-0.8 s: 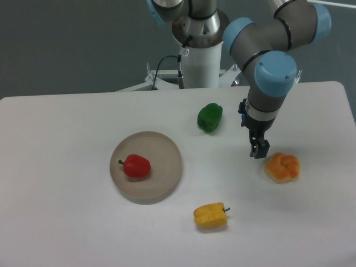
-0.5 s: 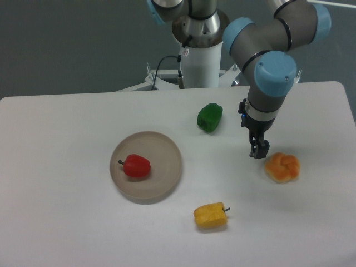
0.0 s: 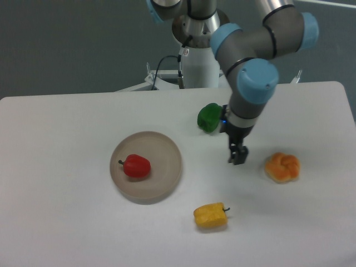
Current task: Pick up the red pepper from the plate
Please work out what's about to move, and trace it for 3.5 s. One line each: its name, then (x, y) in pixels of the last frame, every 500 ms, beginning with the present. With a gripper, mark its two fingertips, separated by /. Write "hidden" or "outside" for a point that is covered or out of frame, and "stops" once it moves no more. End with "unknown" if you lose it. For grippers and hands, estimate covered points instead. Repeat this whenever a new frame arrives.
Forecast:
red pepper: (136, 166) (136, 166) (136, 166) (136, 167) (142, 169) (188, 154) (234, 139) (254, 138)
robot gripper: (239, 164)/(233, 159) (191, 171)/(190, 164) (144, 179)/(147, 168) (131, 181)/(137, 166) (137, 183)/(144, 167) (190, 168)/(189, 154) (243, 153)/(234, 140) (266, 154)/(254, 140)

